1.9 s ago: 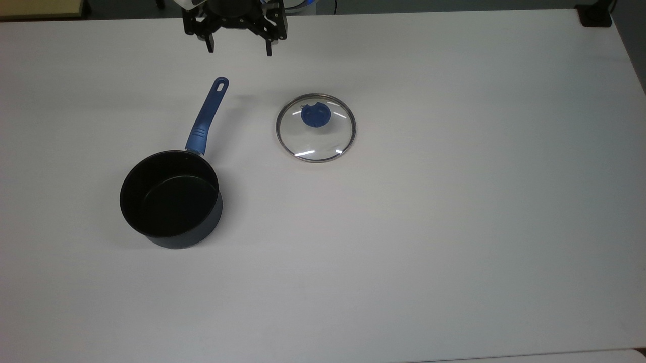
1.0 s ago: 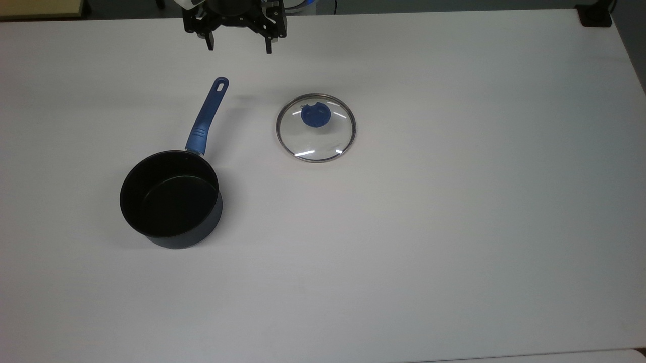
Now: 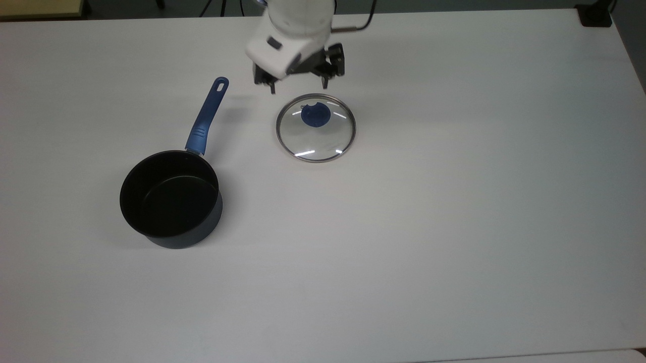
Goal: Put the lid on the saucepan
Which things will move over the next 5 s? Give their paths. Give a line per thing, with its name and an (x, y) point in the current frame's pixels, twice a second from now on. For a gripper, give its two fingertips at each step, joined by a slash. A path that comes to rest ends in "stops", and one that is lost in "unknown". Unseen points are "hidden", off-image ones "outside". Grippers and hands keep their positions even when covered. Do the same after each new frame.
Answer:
glass lid with blue knob: (316, 127) (316, 127) (316, 127) (316, 127) (319, 127) (318, 125) (316, 116) (313, 100) (268, 102) (213, 113) (175, 137)
gripper: (275, 91)/(323, 86) (298, 108)/(341, 99) (302, 114)/(343, 105) (304, 123)/(343, 115) (308, 126)/(337, 120) (308, 126)/(335, 120) (304, 115)/(333, 109) (301, 94)/(332, 89) (252, 87)/(287, 85) (190, 100)/(225, 103) (154, 126)/(188, 132)

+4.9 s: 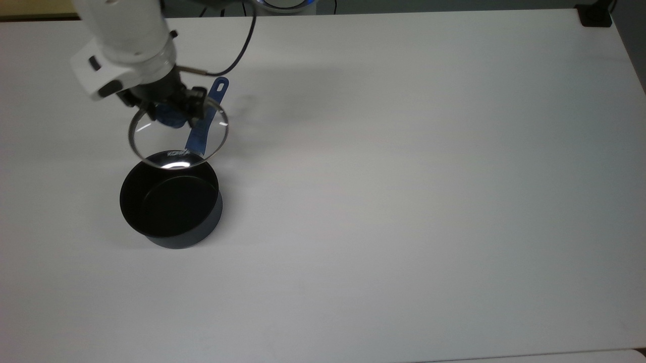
glass lid with blue knob: (179, 131) (164, 155) (156, 165) (155, 176) (159, 182) (163, 183) (164, 185) (166, 186) (170, 190) (173, 188) (175, 188)
gripper: (159, 120)/(193, 125) (146, 141)/(177, 151) (139, 149)/(169, 162) (138, 158)/(167, 173) (143, 165)/(170, 179) (148, 167)/(176, 181) (147, 168)/(175, 183) (149, 169)/(176, 184) (152, 175)/(179, 190) stops

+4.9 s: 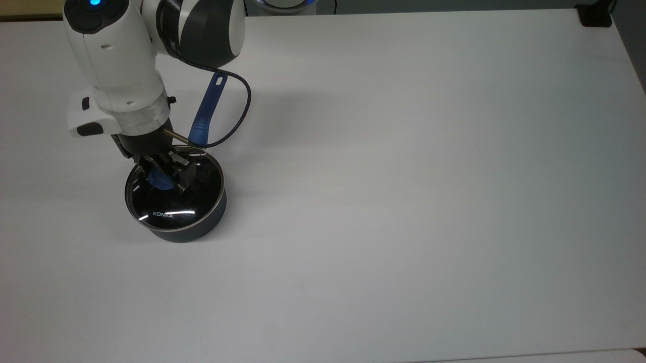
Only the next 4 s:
gripper: (154, 179)/(182, 193) (154, 179)/(182, 192) (153, 180)/(183, 191) (151, 180)/(182, 191) (150, 180)/(183, 190) (144, 174)/(189, 187) (152, 146)/(199, 158) (190, 75)/(241, 83) (196, 51)/(248, 55)

